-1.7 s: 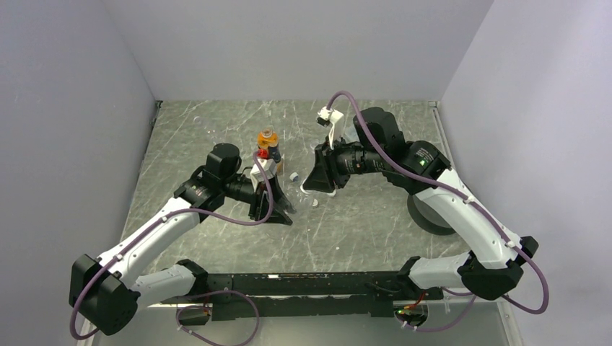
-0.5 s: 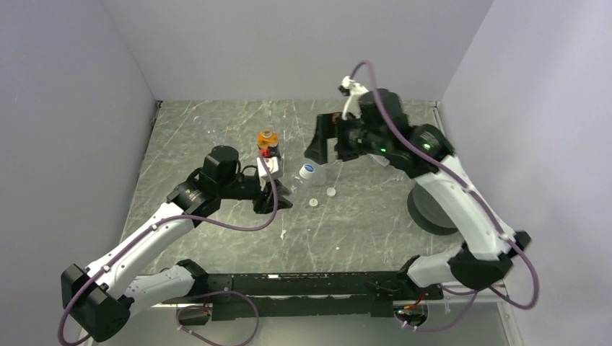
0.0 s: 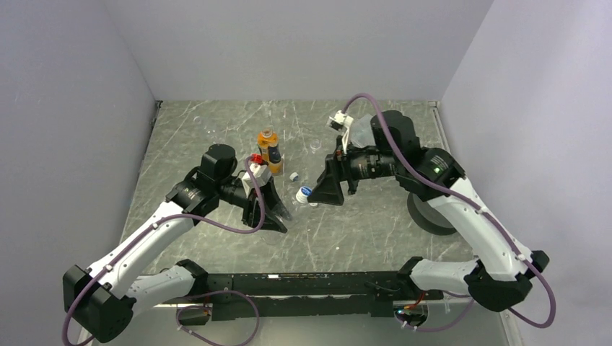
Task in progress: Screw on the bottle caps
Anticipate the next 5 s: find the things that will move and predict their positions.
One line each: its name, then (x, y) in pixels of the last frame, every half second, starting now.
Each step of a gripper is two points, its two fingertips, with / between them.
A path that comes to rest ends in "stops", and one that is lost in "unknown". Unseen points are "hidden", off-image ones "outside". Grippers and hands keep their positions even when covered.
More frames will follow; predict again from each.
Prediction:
clear plastic bottle: (289, 213) (288, 215) (290, 205) (292, 194) (293, 191) (290, 212) (289, 208) (289, 189) (290, 184) (291, 192) (292, 189)
robot's left gripper: (291, 220)/(287, 229) (291, 222)/(286, 231) (292, 210)/(291, 219) (288, 184)/(293, 192) (291, 197)/(293, 207) (291, 220)/(288, 229) (291, 218)/(288, 228) (288, 189)/(291, 198) (287, 194)/(290, 204) (295, 193)/(298, 203) (294, 181)/(301, 208)
robot's right gripper: (308, 197)/(317, 180) (298, 199)/(301, 189) (299, 186)/(303, 180) (296, 156)/(305, 155) (308, 158)/(333, 149) (305, 198)/(312, 184) (301, 196)/(305, 190) (296, 162)/(304, 160) (296, 169)/(324, 159) (293, 187)/(313, 176) (300, 176)/(311, 171)

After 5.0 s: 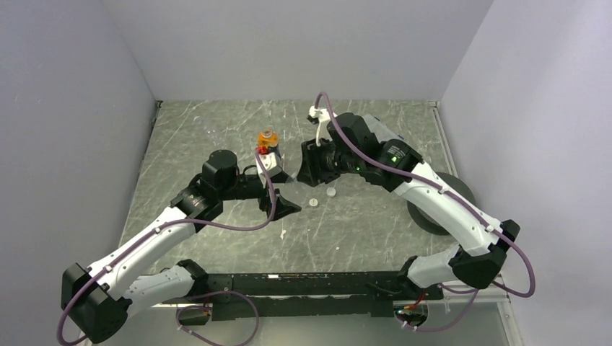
clear plastic bottle: (293, 188) (347, 178) (391, 170) stops
robot's left gripper: (293, 181)/(301, 208) (283, 166)/(298, 189) (272, 165)/(291, 184) (266, 165)/(286, 183) (266, 166)/(285, 183) (267, 167)/(286, 184) (267, 166)/(286, 184) (264, 165)/(284, 181) (247, 164)/(271, 177) stops
robot's right gripper: (300, 176)/(312, 170) (365, 146)/(379, 146) (393, 161)/(406, 163) (391, 162)/(403, 164) (389, 161)/(403, 165) (386, 162)/(405, 167) (384, 162)/(404, 167) (384, 158)/(413, 165) (317, 150)/(348, 146) (308, 154)/(336, 149) (305, 155)/(329, 151)

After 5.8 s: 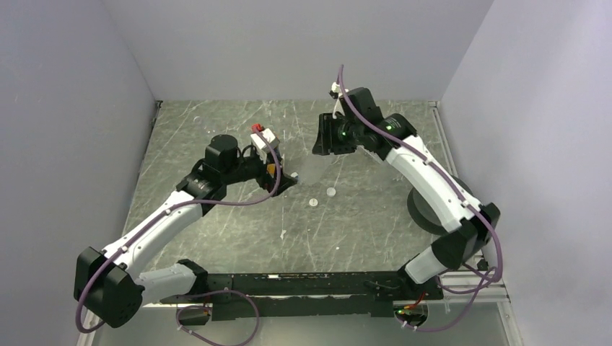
second clear plastic bottle: (313, 166) (303, 172) (297, 174) (294, 173) (291, 172) (279, 170) (262, 169) (258, 168) stops
robot's left gripper: (282, 160)/(297, 181) (296, 162)/(309, 188) (295, 164)/(306, 184) (295, 161)/(309, 182) (301, 170)/(302, 171) (276, 171)/(277, 172) (265, 175)/(267, 177) (260, 173)/(262, 175) stops
robot's right gripper: (316, 151)/(329, 150) (301, 164)/(313, 162) (298, 161)/(310, 160) (296, 162)/(309, 161) (291, 162)/(309, 161) (320, 159)/(350, 158) (322, 188)/(343, 186) (300, 187)/(317, 182) (293, 184)/(307, 178) (289, 180)/(301, 175) (292, 179)/(299, 176)

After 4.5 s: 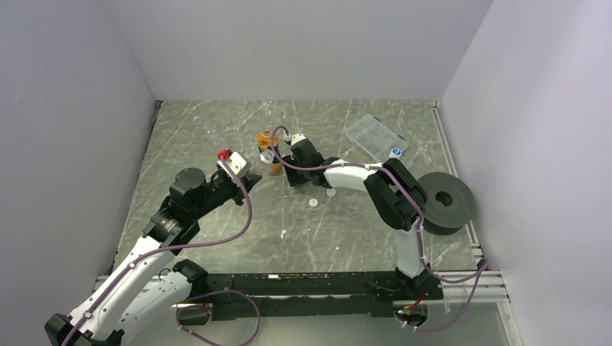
second clear plastic bottle: (255, 168) (256, 168) (256, 168) (256, 168) (256, 168) (256, 169) (258, 170) (259, 171) (260, 172) (263, 176) (269, 185)
blue and white bottle cap: hidden hidden hidden (328, 231) (326, 234) (325, 235) (325, 235) (325, 235) (325, 235) (322, 229) (314, 212)
robot's left gripper: (259, 173)/(260, 175) (259, 174)/(260, 175) (259, 175)/(261, 176) (259, 175)/(261, 176) (258, 174)/(260, 176) (259, 175)/(261, 177) (261, 176)/(263, 178) (262, 177)/(263, 179) (263, 178)/(264, 179) (265, 179)/(266, 181) (272, 189)/(273, 191)
robot's right gripper: (289, 179)/(301, 174) (292, 179)/(299, 176) (307, 198)/(314, 196) (323, 235)/(331, 232) (323, 242)/(334, 238) (321, 236)/(335, 232) (322, 238)/(336, 235) (321, 234)/(334, 232) (321, 233)/(330, 231) (323, 235)/(331, 234) (323, 196)/(331, 195)

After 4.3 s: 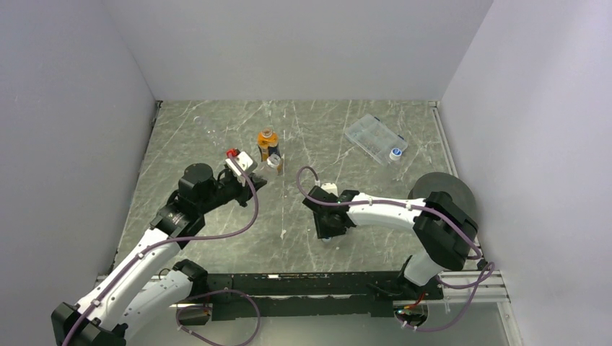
second clear plastic bottle: (261, 173) (266, 182) (272, 190) (277, 199) (278, 201) (279, 205) (280, 211) (278, 213) (274, 209) (270, 199) (273, 192)
blue and white bottle cap: (325, 235) (317, 219) (309, 202) (301, 186) (298, 188) (295, 194) (295, 199) (293, 202) (291, 201) (289, 198) hidden
robot's left gripper: (264, 179)/(265, 180) (268, 183)/(269, 185) (279, 198)/(279, 200) (282, 205)/(283, 207) (283, 206)/(284, 208) (285, 211)/(285, 213) (285, 218)/(285, 219) (285, 222)/(284, 224) (277, 213)/(277, 215) (274, 196)/(275, 198) (274, 188)/(276, 190)
robot's right gripper: (322, 235)/(332, 233) (323, 220)/(331, 219) (309, 189)/(314, 187) (302, 186)/(306, 184) (298, 189)/(302, 187) (296, 193)/(300, 190) (297, 199)/(301, 196) (295, 205)/(299, 201) (290, 204)/(294, 201) (288, 195)/(294, 196) (287, 178)/(294, 181)

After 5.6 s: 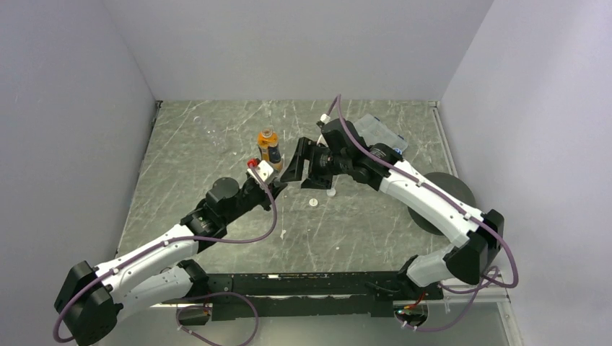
second clear plastic bottle: (275, 184) (283, 191) (287, 202) (289, 207) (289, 207) (286, 189) (282, 173) (283, 176) (286, 198) (286, 212) (286, 213)
blue and white bottle cap: hidden (299, 179) (303, 191) (304, 196) (303, 197) (301, 179) (298, 161) (298, 164) (300, 185) (300, 199) (298, 200)
robot's left gripper: (285, 181)/(286, 183) (291, 191)/(292, 192) (299, 211)/(300, 213) (300, 213)/(300, 215) (300, 213)/(300, 215) (295, 193)/(296, 195) (286, 170)/(287, 171) (285, 176)/(286, 178) (294, 203)/(294, 204) (294, 220)/(293, 222) (294, 219)/(293, 221)
robot's right gripper: (283, 178)/(302, 184) (300, 183)/(321, 175) (306, 199)/(317, 186) (305, 201)/(315, 189) (303, 198)/(311, 189) (303, 182)/(310, 178) (297, 157)/(305, 158) (292, 158)/(318, 160) (311, 180)/(327, 167) (301, 203)/(310, 188) (300, 200)/(304, 193)

